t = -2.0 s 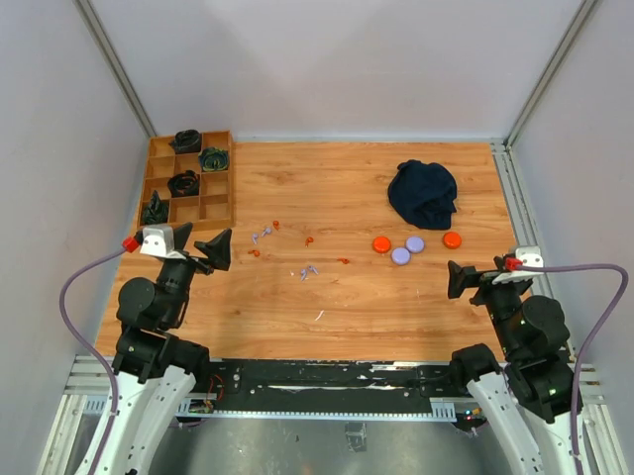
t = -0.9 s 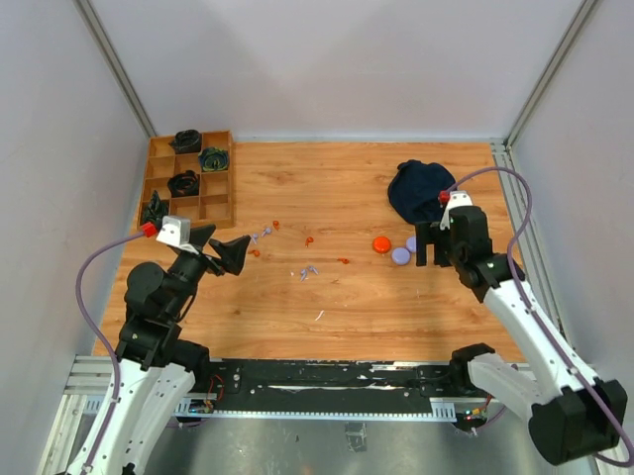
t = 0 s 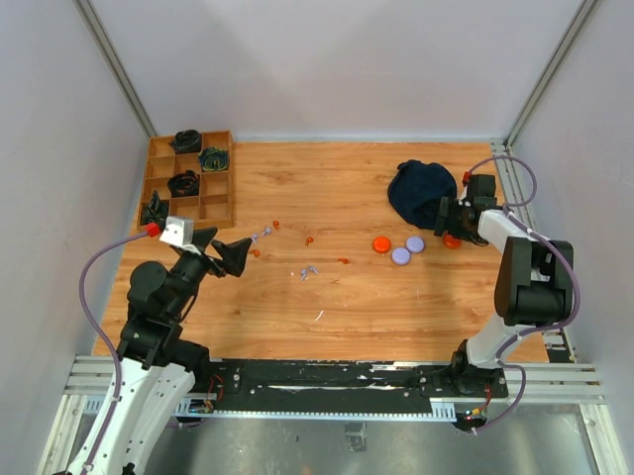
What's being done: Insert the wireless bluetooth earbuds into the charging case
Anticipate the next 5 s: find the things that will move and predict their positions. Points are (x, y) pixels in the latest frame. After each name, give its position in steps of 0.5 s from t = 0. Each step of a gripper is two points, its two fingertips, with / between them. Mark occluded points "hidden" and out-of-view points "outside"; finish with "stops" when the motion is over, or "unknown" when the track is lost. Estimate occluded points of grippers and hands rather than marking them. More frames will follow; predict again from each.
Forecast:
orange charging case: (452, 239) (450, 240) (448, 240) (448, 240) (447, 237) hidden hidden hidden hidden (299, 282) (298, 280)
robot's left gripper: (218, 228)/(250, 237) (225, 230)/(255, 241) (239, 235)/(267, 245) (241, 236)/(268, 245) (242, 236)/(269, 245) (250, 240)/(274, 247) (267, 245)/(286, 250) (279, 252)/(294, 255) (295, 269)/(306, 272) (301, 274)/(307, 277) (303, 274)/(307, 276)
robot's right gripper: (438, 234)/(467, 240) (439, 238)/(458, 241) (435, 231)/(457, 234) (437, 239)/(458, 241) (438, 240)/(455, 241) (429, 233)/(446, 232) (371, 250)/(384, 239) (331, 279)/(337, 261) (310, 289)/(311, 269) (307, 291)/(308, 271) (306, 292)/(307, 266)

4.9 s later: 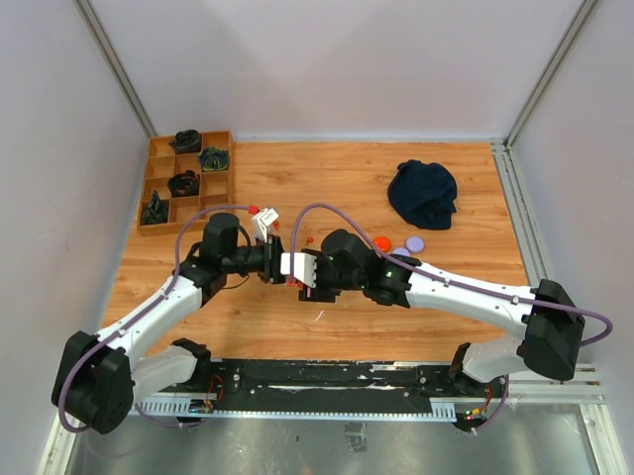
orange charging case: (298, 282) (299, 263) (301, 253) (310, 264) (312, 268) (310, 267) (311, 266) (310, 267) (312, 262) (314, 263) (321, 265)
robot's left gripper: (304, 275)/(307, 276) (298, 259)/(301, 262) (298, 248)/(301, 253) (307, 259)/(310, 267) (310, 264)/(312, 272) (308, 262)/(310, 271) (308, 263)/(310, 272) (304, 251)/(310, 276) (300, 242)/(311, 265) (294, 232)/(309, 253) (281, 230)/(305, 245)
robot's right gripper: (306, 291)/(307, 268) (316, 288)/(326, 251) (314, 286)/(324, 251) (310, 286)/(312, 257) (309, 283)/(309, 266) (307, 280)/(307, 266) (307, 278)/(307, 269) (307, 278)/(307, 269) (308, 274)/(308, 266) (311, 276)/(311, 267) (319, 278)/(320, 270)

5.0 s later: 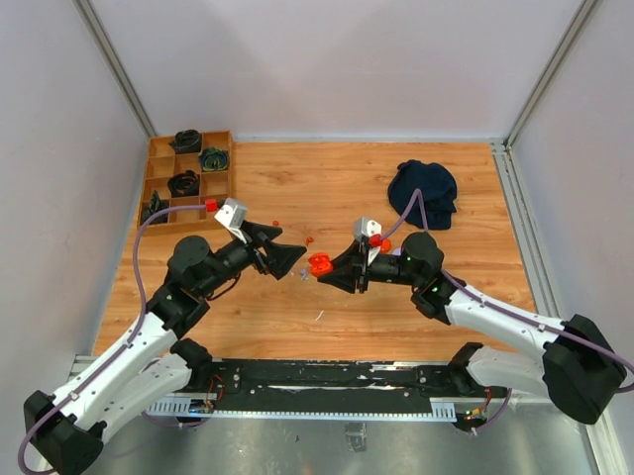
orange charging case: (320, 264) (337, 272) (348, 274) stops
orange earbud: hidden hidden hidden hidden (255, 253) (257, 257) (259, 254) (262, 254) (264, 255) (265, 256) (269, 256)
robot's left gripper: (282, 230)/(305, 246) (268, 249)/(299, 249) (247, 251)/(278, 244) (247, 240)/(277, 234) (252, 248)/(279, 243) (256, 259)/(279, 255) (250, 257)/(271, 252) (257, 253)/(275, 249) (258, 254)/(272, 251) (261, 253)/(269, 252) (268, 252)/(273, 251)
robot's right gripper: (318, 277)/(319, 269) (334, 284)/(337, 276) (346, 286)/(349, 278) stops

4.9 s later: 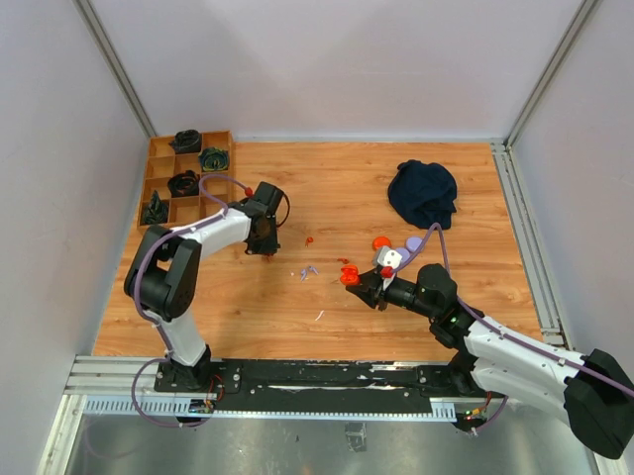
orange charging case: (350, 275) (347, 273) (340, 264) (335, 259) (335, 259) (336, 258) (336, 257) (335, 255) (335, 252) (338, 252) (342, 251)
orange earbud: (269, 256) hidden hidden hidden hidden (338, 247) (338, 249) (338, 251) (337, 252) hidden hidden
robot's left gripper: (267, 252)/(271, 252) (279, 233)/(284, 233) (301, 226)/(306, 227) (327, 237)/(332, 240) (333, 243)/(336, 246) (335, 243)/(339, 247) (336, 246)/(340, 250) (335, 248)/(339, 252) (334, 249)/(344, 261) (324, 236)/(342, 255) (289, 215)/(317, 221)
robot's right gripper: (347, 286)/(350, 279) (344, 284)/(348, 276) (336, 274)/(339, 267) (330, 270)/(333, 262) (330, 265)/(332, 257) (329, 267)/(331, 258) (330, 267)/(331, 258) (330, 267)/(331, 259) (330, 265)/(332, 257) (334, 257)/(335, 248) (341, 257)/(343, 248)

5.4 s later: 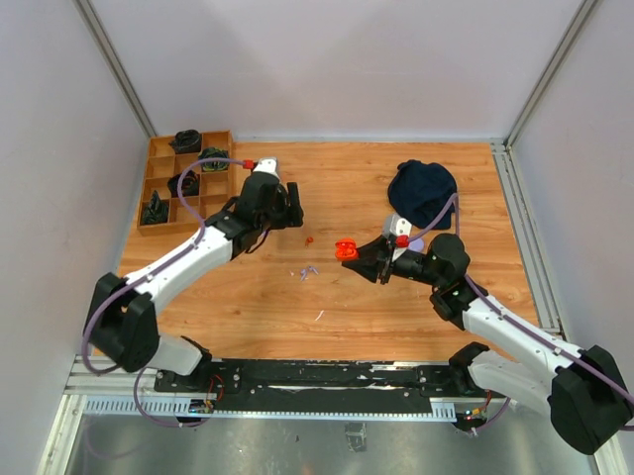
orange earbud: hidden hidden (279, 228) hidden hidden hidden hidden (322, 226) (333, 232) (339, 235) (341, 236)
robot's left gripper: (274, 213)/(301, 211) (271, 217)/(290, 215) (270, 224)/(283, 223) (274, 223)/(281, 223) (274, 236)/(278, 235) (284, 229)/(288, 230) (298, 216)/(303, 217) (319, 225)/(324, 229) (333, 232)/(338, 236) (338, 234)/(343, 238) (338, 234)/(342, 237)

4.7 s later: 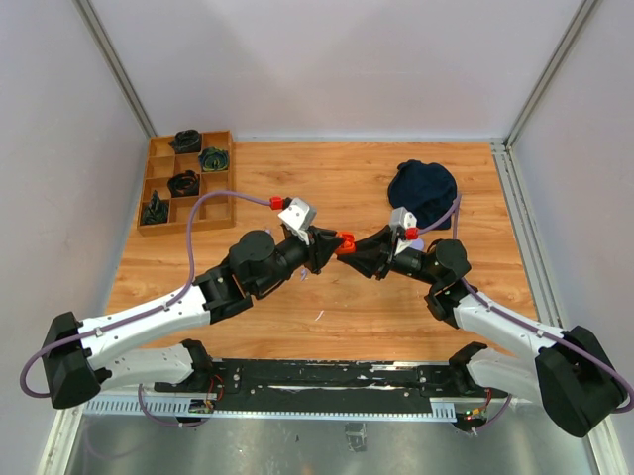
orange earbud: (341, 236) (341, 237) (339, 238) (338, 237) hidden (314, 278) hidden hidden hidden (276, 196) (276, 196)
robot's left gripper: (338, 234)/(343, 237) (338, 236)/(344, 240) (333, 237)/(345, 248) (318, 232)/(341, 244) (322, 229)/(348, 237) (321, 231)/(342, 237) (311, 234)/(333, 238) (283, 227)/(306, 225) (267, 206)/(289, 200) (269, 187)/(286, 183) (276, 189)/(286, 188)
robot's right gripper: (338, 254)/(341, 247) (338, 255)/(340, 247) (338, 255)/(340, 247) (338, 255)/(340, 247) (338, 255)/(341, 248) (338, 255)/(341, 248) (339, 255)/(342, 248) (343, 258)/(347, 251) (346, 261)/(350, 255) stops

